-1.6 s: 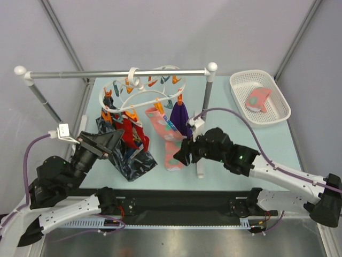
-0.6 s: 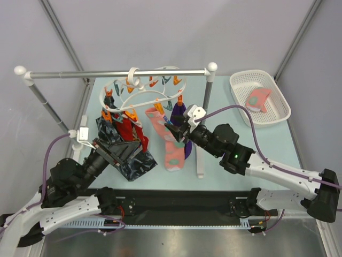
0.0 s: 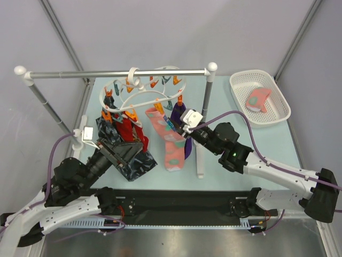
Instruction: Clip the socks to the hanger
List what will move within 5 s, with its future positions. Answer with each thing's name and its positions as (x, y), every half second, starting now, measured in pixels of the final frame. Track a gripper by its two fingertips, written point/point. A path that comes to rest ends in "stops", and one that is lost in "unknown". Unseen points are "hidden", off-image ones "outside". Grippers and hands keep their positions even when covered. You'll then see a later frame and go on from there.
teal clothespin: (169, 105) (169, 105) (169, 104) (169, 105) (169, 107) (170, 111) (173, 111) stops
robot's left gripper: (138, 142)/(142, 143) (142, 142)/(147, 143) (144, 141)/(149, 142) (145, 142)/(149, 142) (147, 134)/(151, 133) (162, 118)/(167, 115) (163, 118)/(172, 110) (164, 111)/(172, 103) (165, 109)/(172, 102) (169, 106)/(173, 102) (170, 104)/(172, 103)
robot's right gripper: (169, 117)/(174, 109) (169, 114)/(175, 106) (169, 111)/(174, 104) (168, 107)/(172, 102) (166, 111)/(168, 108) (169, 115)/(171, 112) (172, 114)/(175, 111) (173, 114)/(176, 111) stops

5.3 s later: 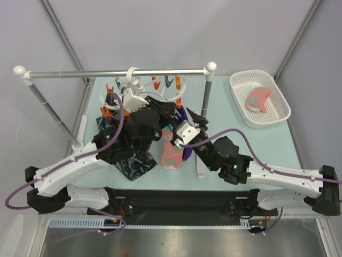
teal clothespin: (175, 113) (175, 114) (173, 117) (172, 118) (172, 118) stops
robot's left gripper: (170, 106)/(172, 104) (169, 107)/(171, 105) (168, 109)/(170, 107) (168, 111)/(170, 109) stops
robot's right gripper: (173, 120)/(186, 108) (213, 119)/(233, 112) (267, 107)/(281, 115) (262, 98)/(269, 106) (257, 104)/(262, 109) (258, 98)/(258, 98) (267, 85)/(267, 85) (267, 88)/(273, 96) (258, 106)/(265, 111) (256, 111)/(258, 112) (264, 95)/(264, 95)

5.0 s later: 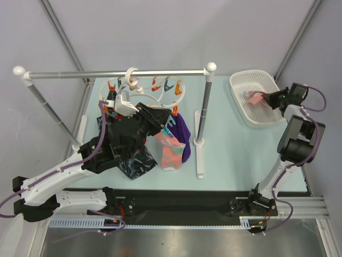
pink sock with green dots: (256, 97) (257, 102) (258, 105) (258, 107) (257, 109) (262, 105) (247, 116) (215, 137) (193, 145) (188, 141) (186, 139)
robot's right gripper: (263, 96)/(263, 96) (260, 106)/(262, 111) (262, 103)/(269, 109) (252, 109)/(258, 112) (252, 113)/(254, 113) (263, 101)/(263, 101) (258, 102)/(258, 103) (214, 135)/(214, 136) (187, 138)/(187, 138) (190, 129)/(190, 129) (187, 126)/(187, 126)

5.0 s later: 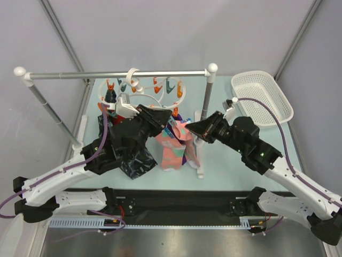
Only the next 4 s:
pink sock with green dots: (186, 139) (183, 139) (182, 139) (180, 139) (178, 138) (177, 134) stops
teal clothespin: (171, 120) (172, 120) (172, 120) (172, 119) (168, 114) (168, 110) stops
robot's left gripper: (168, 113)/(170, 111) (168, 113)/(170, 111) (168, 113)/(170, 111) (168, 113)/(170, 111) (162, 120)/(171, 113) (140, 125)/(147, 119) (125, 145)/(132, 142) (146, 161)/(155, 161) (161, 164)/(162, 168)
robot's right gripper: (187, 126)/(187, 126) (183, 126)/(183, 127) (181, 127)/(181, 127) (178, 125)/(178, 125) (176, 122)/(176, 123) (175, 124)/(182, 128) (204, 133)/(218, 137) (209, 149)/(224, 153) (211, 149)/(219, 153)

